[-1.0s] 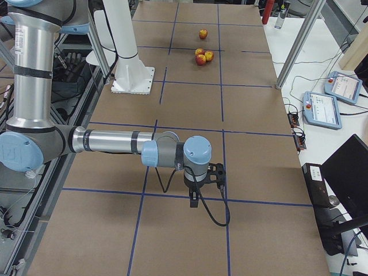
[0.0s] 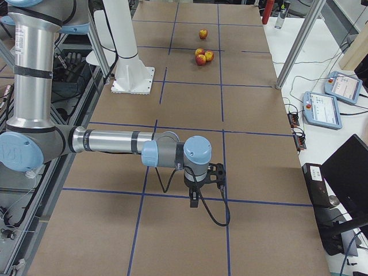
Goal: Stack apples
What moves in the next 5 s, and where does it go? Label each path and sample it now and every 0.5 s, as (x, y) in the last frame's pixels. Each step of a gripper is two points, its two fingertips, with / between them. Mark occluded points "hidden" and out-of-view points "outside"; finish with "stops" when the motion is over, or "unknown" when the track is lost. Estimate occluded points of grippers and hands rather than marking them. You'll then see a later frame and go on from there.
red-yellow apple: (203, 34) (203, 34) (203, 34) (203, 34) (203, 34) (203, 34) (204, 35) (208, 38) (209, 43) (207, 45) (206, 47)
right gripper: outside outside (205, 24)/(205, 20) (205, 29)/(205, 25) (204, 34)/(205, 30) (203, 35)/(204, 31) (204, 37)/(204, 33) (208, 40)/(207, 37) (211, 44)/(207, 41) (209, 47)/(206, 43) (208, 49)/(204, 45)

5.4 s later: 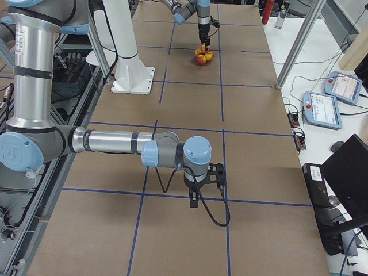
right gripper: (207, 51)/(203, 47) (207, 51)/(203, 47) (206, 51)/(202, 47) (207, 50)/(202, 46) (213, 38)/(210, 34) (212, 23)/(210, 19) (206, 7)/(206, 3) outside outside outside outside

